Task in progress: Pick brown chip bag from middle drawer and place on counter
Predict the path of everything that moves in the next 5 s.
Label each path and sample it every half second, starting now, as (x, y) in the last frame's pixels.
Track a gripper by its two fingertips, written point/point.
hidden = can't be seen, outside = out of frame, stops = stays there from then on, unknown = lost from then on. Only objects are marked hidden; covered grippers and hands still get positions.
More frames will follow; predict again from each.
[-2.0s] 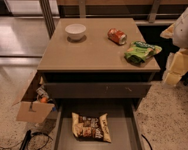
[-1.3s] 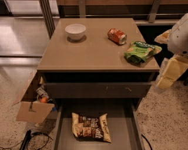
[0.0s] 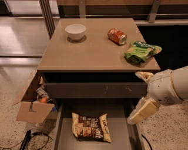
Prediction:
robot gripper with yellow fingers: (136, 74)/(129, 122) (127, 78)/(119, 124) (116, 87)/(107, 129) (111, 93)/(100, 132) (109, 97)/(98, 134) (110, 100)/(98, 136) (110, 105)/(98, 139) (109, 108)/(97, 141) (106, 111)/(95, 144) (101, 114)/(91, 146) (92, 118)/(84, 149)

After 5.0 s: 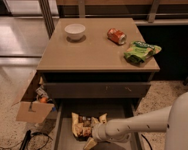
brown chip bag: (91, 128) (90, 128) (90, 128) (89, 128) (88, 128) (88, 128) (86, 130) (88, 124) (95, 114) (100, 108) (102, 103)
robot gripper with yellow fingers: (92, 118)/(84, 149) (90, 119)/(82, 149) (89, 121)/(82, 143) (87, 124)/(83, 139) (86, 125)/(83, 137) (86, 125)/(83, 135) (84, 126)/(82, 135) (86, 119)/(85, 129) (94, 108)/(92, 119) (99, 101)/(97, 111) (101, 96)/(100, 107)

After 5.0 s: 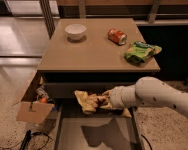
brown chip bag: (102, 103) (106, 90) (110, 73) (107, 69) (97, 57) (91, 48) (89, 42) (88, 46) (88, 46) (88, 46) (88, 50)
robot gripper with yellow fingers: (101, 96)/(100, 107) (104, 81)/(105, 94) (109, 61)/(108, 75) (106, 57)/(105, 71) (96, 46)/(98, 59) (89, 37)/(90, 49) (86, 32)/(87, 44) (86, 36)/(87, 47) (85, 37)/(87, 48) (85, 37)/(87, 48) (86, 31)/(89, 54)

